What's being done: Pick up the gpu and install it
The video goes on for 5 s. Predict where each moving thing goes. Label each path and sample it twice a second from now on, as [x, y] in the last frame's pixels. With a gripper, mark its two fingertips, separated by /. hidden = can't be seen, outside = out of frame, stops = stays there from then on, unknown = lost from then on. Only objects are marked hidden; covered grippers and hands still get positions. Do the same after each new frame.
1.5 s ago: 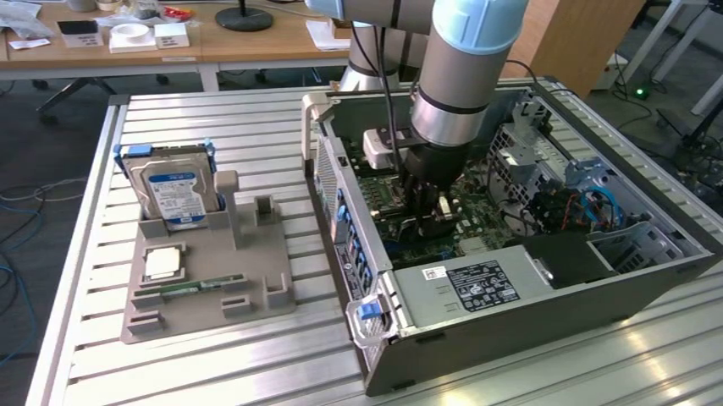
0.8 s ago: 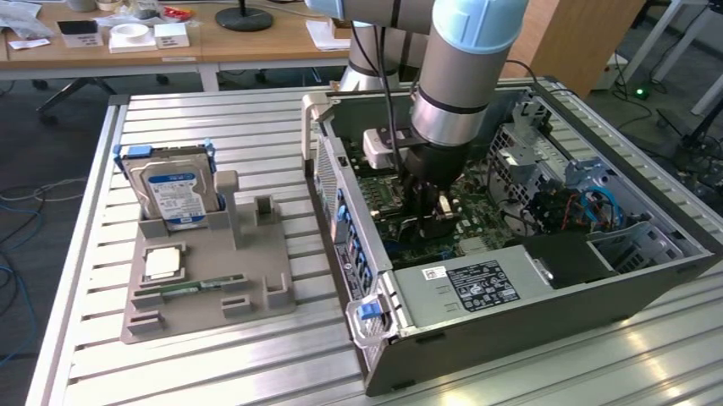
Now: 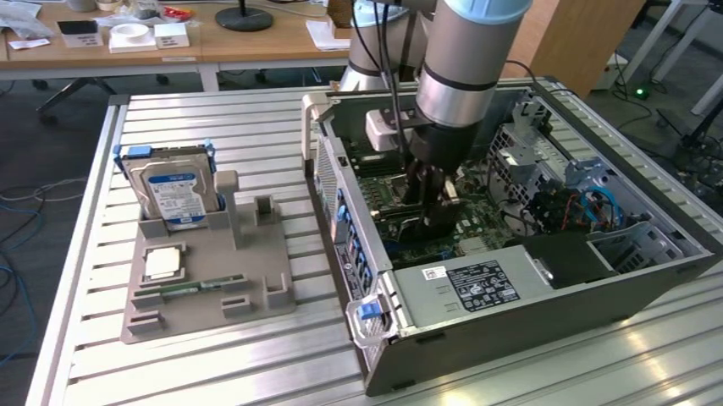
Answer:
gripper: [411, 204]/[423, 229] [414, 195]/[426, 220] [417, 186]/[429, 211] [419, 179]/[432, 204] [420, 175]/[433, 200] [421, 171]/[435, 196] [422, 168]/[436, 193] [422, 168]/[436, 193] [422, 168]/[436, 193] [422, 168]/[435, 193] [425, 176]/[431, 187]

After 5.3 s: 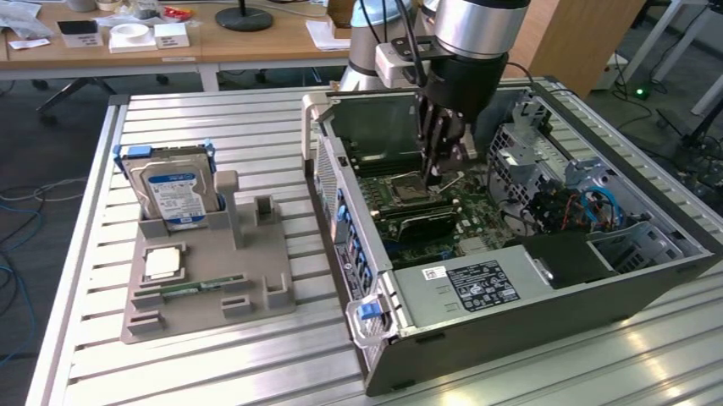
gripper: [426, 177]/[430, 186] [428, 181]/[428, 182] [428, 181]/[428, 182] [428, 181]/[428, 181] [428, 182]/[428, 182] [426, 186]/[426, 186] [425, 191]/[425, 191] [424, 194]/[424, 194] stops

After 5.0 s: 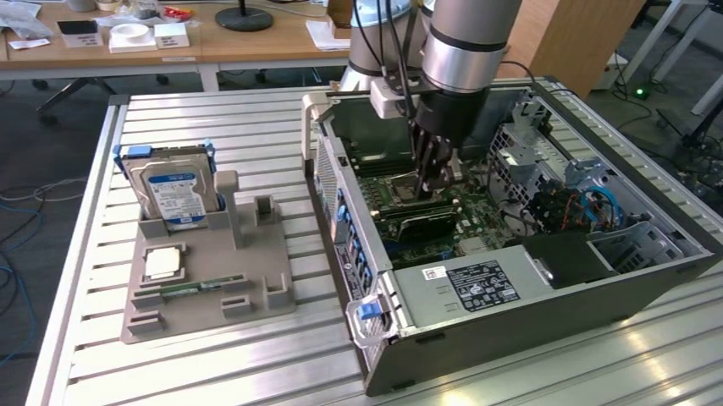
gripper: [421, 198]/[421, 198] [421, 200]/[421, 200] [421, 201]/[422, 202] [421, 202]/[421, 202] [420, 205]/[421, 205] [419, 208]/[420, 208] stops

